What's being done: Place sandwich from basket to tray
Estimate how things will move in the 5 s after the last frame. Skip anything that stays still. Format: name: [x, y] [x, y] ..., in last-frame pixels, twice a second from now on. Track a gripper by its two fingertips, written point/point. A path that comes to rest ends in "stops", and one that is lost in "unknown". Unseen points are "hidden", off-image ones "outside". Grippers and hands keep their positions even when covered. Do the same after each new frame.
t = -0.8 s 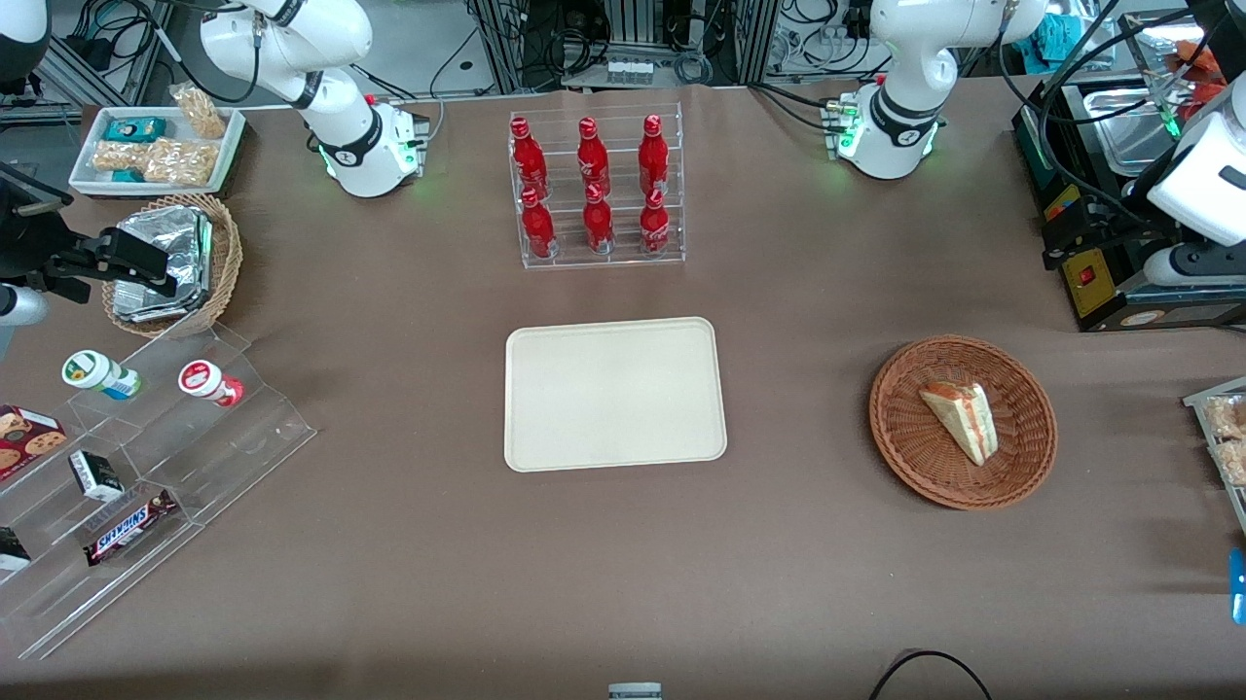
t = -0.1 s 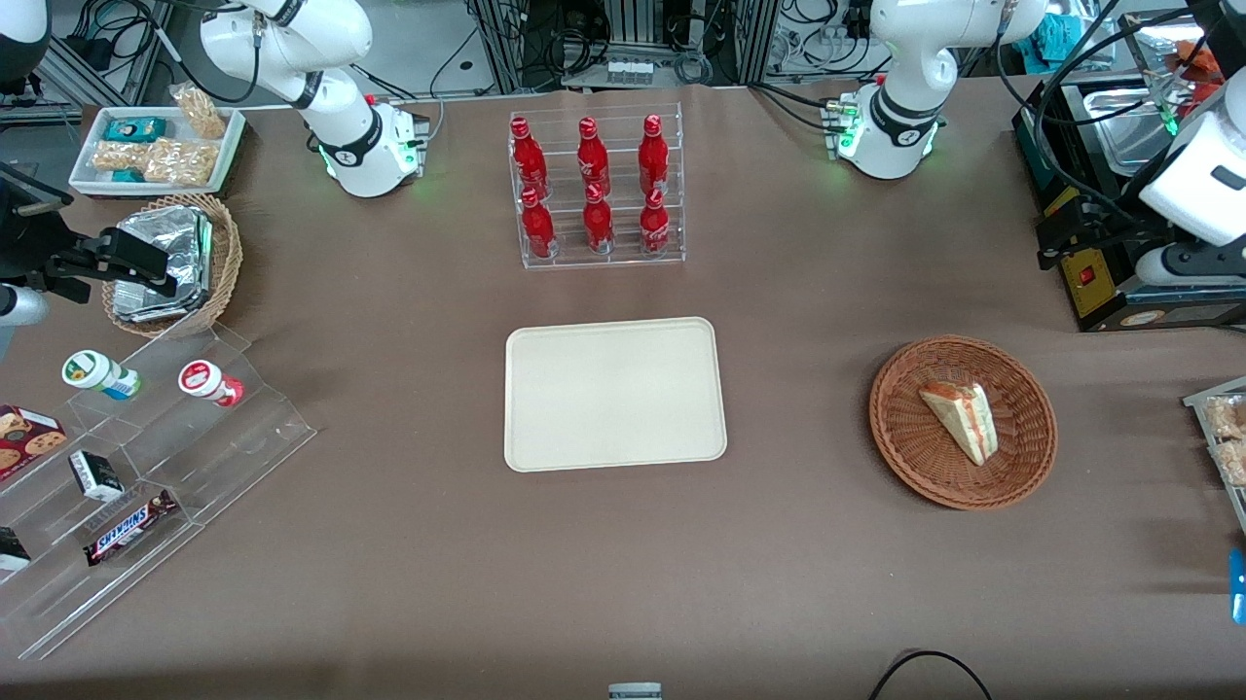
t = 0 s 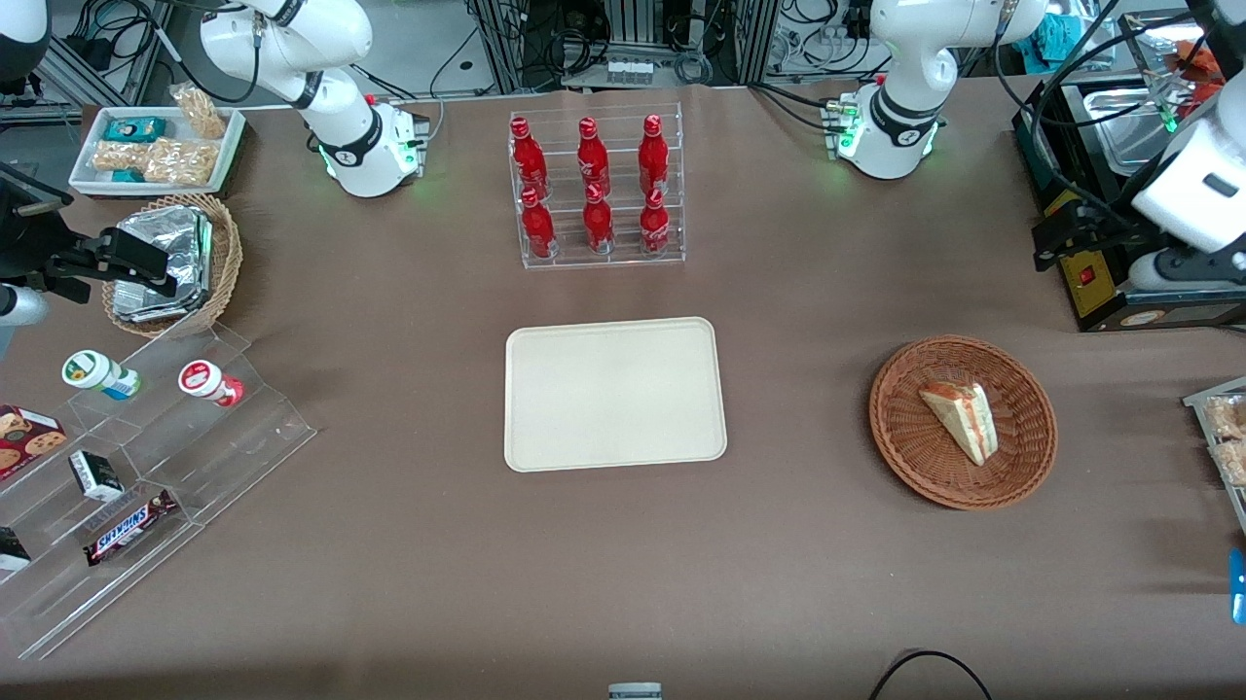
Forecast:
triangular sandwich: [962, 420] [962, 420] [962, 420] [962, 420] [961, 416] [897, 405] [789, 396] [697, 390] [605, 385] stops
gripper: [1041, 265]/[1126, 263] [995, 347]/[1063, 344] [984, 385]/[1040, 369] [966, 422]/[1003, 386] [950, 417]/[973, 392] [941, 385]/[950, 381] [782, 369]/[791, 369] [647, 363]/[655, 362] [603, 365]/[611, 363] [583, 371]/[617, 365] [613, 357]/[670, 346]

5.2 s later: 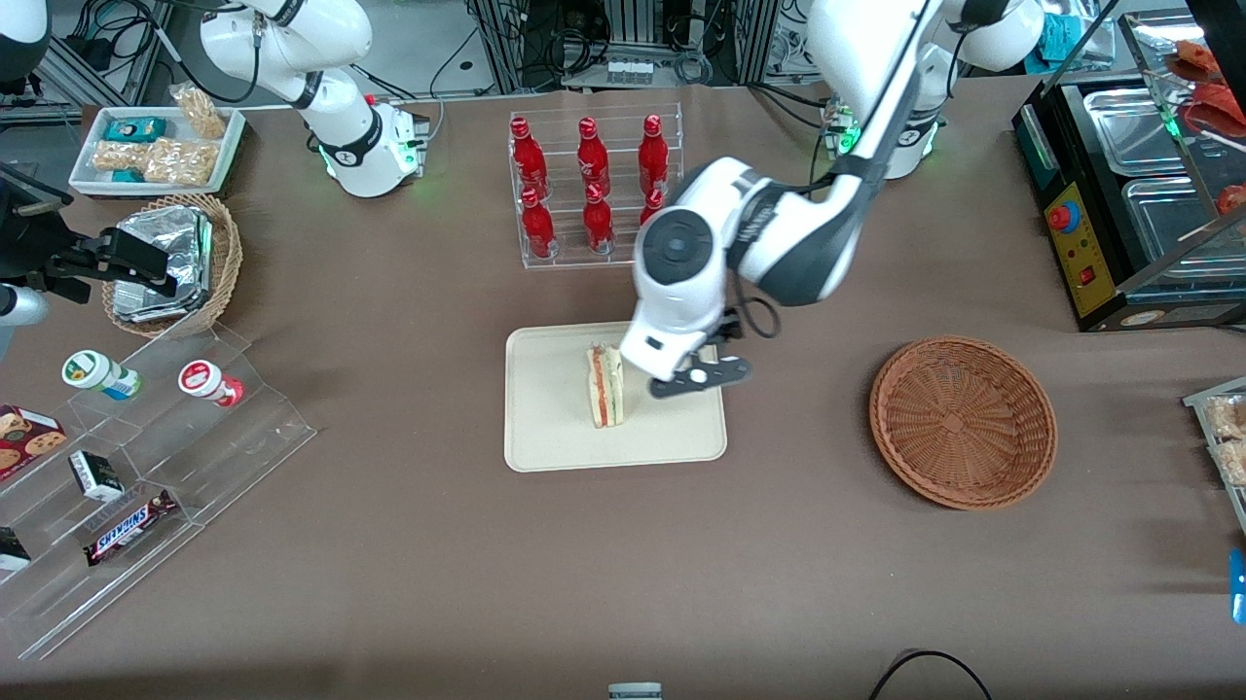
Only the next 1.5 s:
gripper: [658, 358]/[716, 344] [766, 359]/[829, 352] [865, 304]/[938, 304] [975, 280]/[1054, 285]

